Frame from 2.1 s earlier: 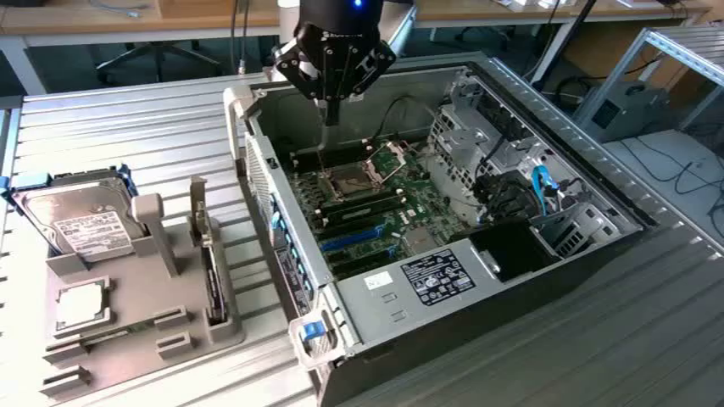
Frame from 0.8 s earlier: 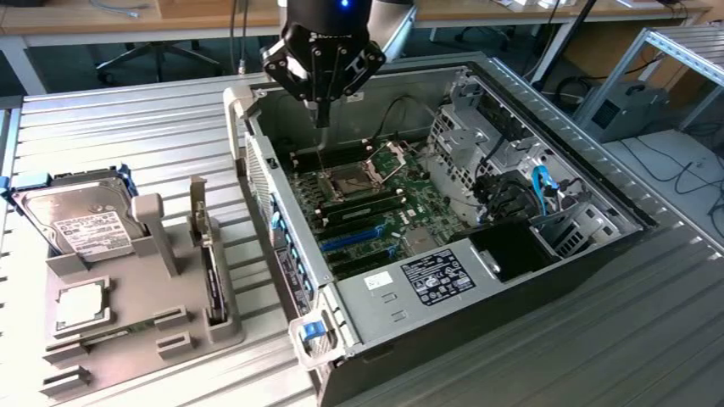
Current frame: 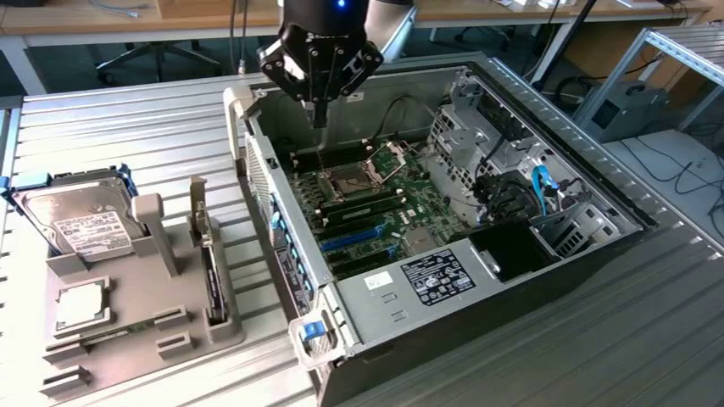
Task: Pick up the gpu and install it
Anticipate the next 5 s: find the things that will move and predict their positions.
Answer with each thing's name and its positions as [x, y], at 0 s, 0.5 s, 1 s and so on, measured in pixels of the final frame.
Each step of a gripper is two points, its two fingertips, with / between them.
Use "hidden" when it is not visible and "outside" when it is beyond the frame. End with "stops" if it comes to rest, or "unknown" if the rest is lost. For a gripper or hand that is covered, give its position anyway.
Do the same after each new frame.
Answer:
gripper: [318, 123]/[317, 124] [315, 124]/[314, 124] [311, 125]/[310, 125] [307, 126]/[307, 126] [303, 126]/[302, 126] [298, 127]/[298, 127] [292, 129]/[291, 129] [287, 129]/[286, 130] [281, 131]/[281, 131] [276, 132]/[276, 132] [270, 133]/[269, 133]

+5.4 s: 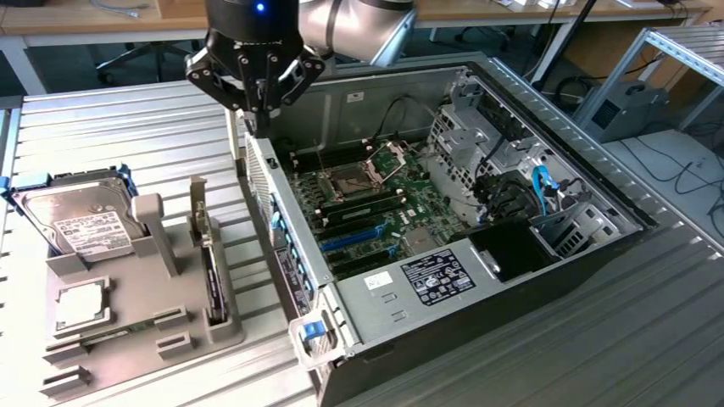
gripper: [264, 134]/[263, 134] [257, 135]/[256, 136] [251, 137]/[250, 137] [244, 139]/[243, 139] [239, 144]/[239, 144] [238, 149]/[237, 149] [237, 154]/[237, 154] [237, 159]/[236, 159] [236, 163]/[235, 164] [235, 168]/[235, 168] [236, 174]/[235, 174]

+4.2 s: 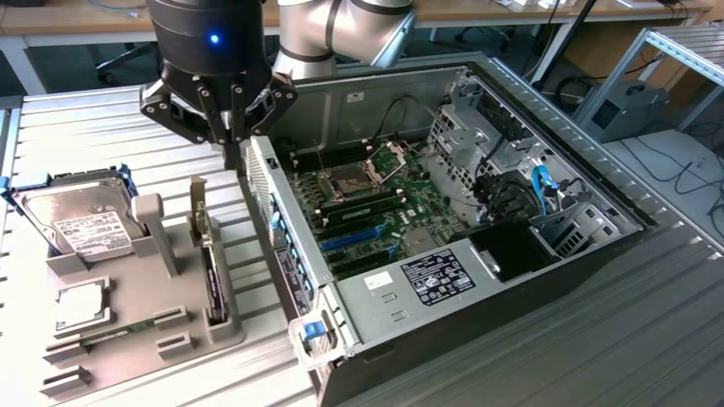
gripper: [236, 165]/[235, 165] [235, 170]/[235, 170] [236, 176]/[236, 176] [237, 181]/[237, 181] [238, 187]/[237, 187] [238, 192]/[237, 193] [238, 197]/[237, 197] [238, 201]/[237, 202] stops

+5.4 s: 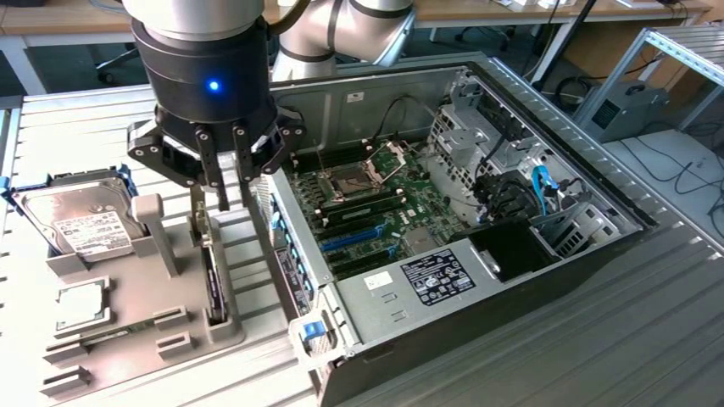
gripper: [244, 202]/[230, 204] [254, 199]/[220, 206] [256, 199]/[215, 207] [252, 202]/[211, 210] [249, 206]/[208, 213] [248, 209]/[207, 217] [245, 212]/[204, 220] [242, 215]/[201, 223] [238, 219]/[198, 227] [234, 223]/[194, 231] [233, 227]/[192, 235]

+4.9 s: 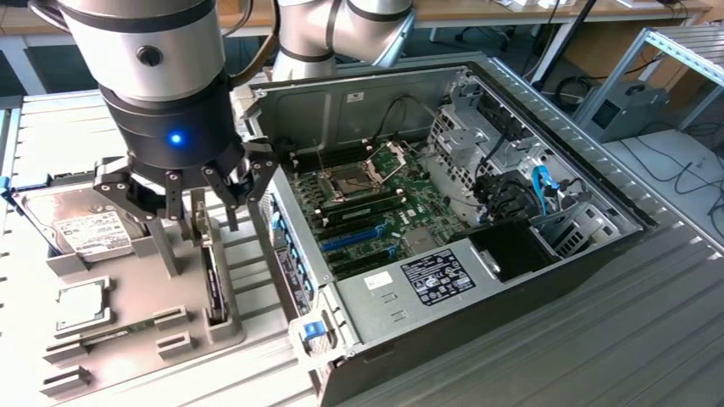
gripper: [233, 226]/[192, 234] [234, 233]/[194, 241] [234, 239]/[195, 247] [234, 243]/[196, 252] [234, 248]/[196, 256] [233, 250]/[196, 258] stops

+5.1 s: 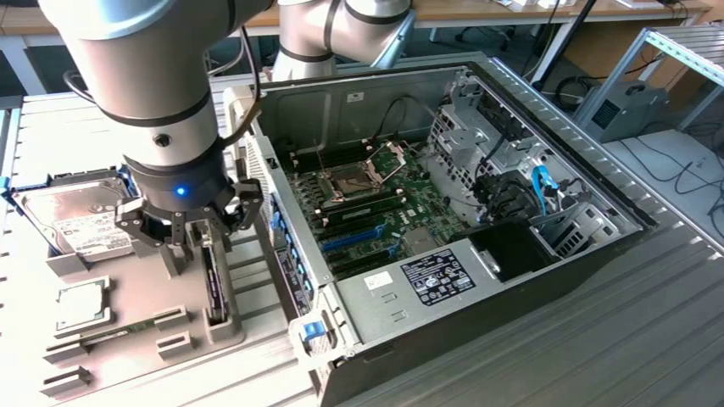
gripper: [228, 248]/[193, 256] [225, 250]/[191, 257] [225, 253]/[191, 261] [225, 253]/[191, 261] [225, 255]/[192, 263] [225, 257]/[193, 264] [226, 258]/[193, 265] [226, 258]/[193, 265] [222, 259]/[197, 264] stops

